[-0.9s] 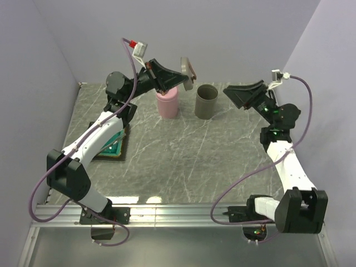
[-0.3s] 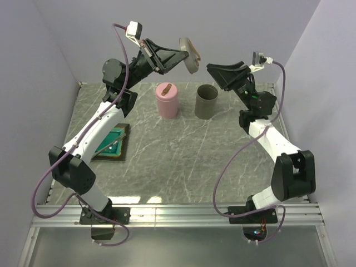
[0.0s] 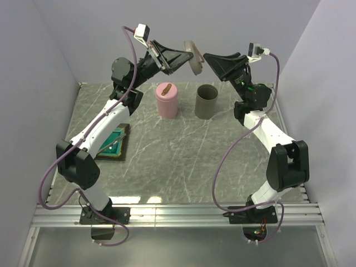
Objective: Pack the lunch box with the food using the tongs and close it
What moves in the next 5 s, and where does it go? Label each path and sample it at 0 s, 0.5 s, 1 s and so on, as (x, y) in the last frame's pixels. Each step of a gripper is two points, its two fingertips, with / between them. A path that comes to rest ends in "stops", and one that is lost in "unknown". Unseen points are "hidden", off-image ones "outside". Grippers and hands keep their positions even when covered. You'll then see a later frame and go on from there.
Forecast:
grey lid with brown strap: (194, 57) (195, 56) (196, 57) (197, 58) (201, 63) (205, 74) (208, 85) (208, 86) (207, 88) stops
robot's left gripper: (192, 53)/(192, 53) (195, 51)/(195, 51) (197, 52)/(197, 52) (195, 55)/(194, 53) (161, 62)/(165, 57) (145, 71)/(158, 78) (139, 83)/(154, 90) stops
robot's right gripper: (206, 55)/(204, 54) (203, 58)/(201, 56) (202, 58)/(201, 57) (203, 59)/(203, 59) (206, 60)/(206, 60) (216, 61)/(216, 61) (213, 81)/(213, 81) (210, 89)/(211, 89) stops

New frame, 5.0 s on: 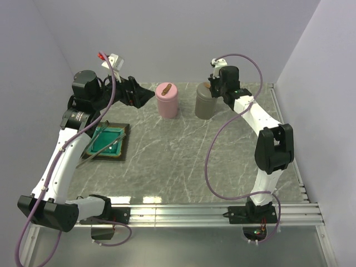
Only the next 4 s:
grey lid with brown strap: (207, 90) (206, 91) (206, 91) (204, 91) (197, 91) (193, 90) stops
grey cylindrical container: (206, 102) (206, 102) (205, 102) (204, 101) (197, 101) (193, 101) stops
robot's left gripper: (139, 85)/(154, 92) (139, 85)/(154, 92) (139, 85)/(154, 92) (139, 85)/(154, 92) (139, 86)/(154, 92) (139, 86)/(154, 92) (133, 91)/(149, 95) (128, 100)/(145, 104) (129, 117)/(145, 121)
robot's right gripper: (212, 89)/(212, 89) (211, 90)/(211, 90) (210, 91)/(210, 91) (208, 91)/(208, 91) (200, 90)/(200, 90) (193, 91)/(197, 90) (190, 91)/(201, 88) (199, 86)/(217, 78) (209, 135)/(226, 126)

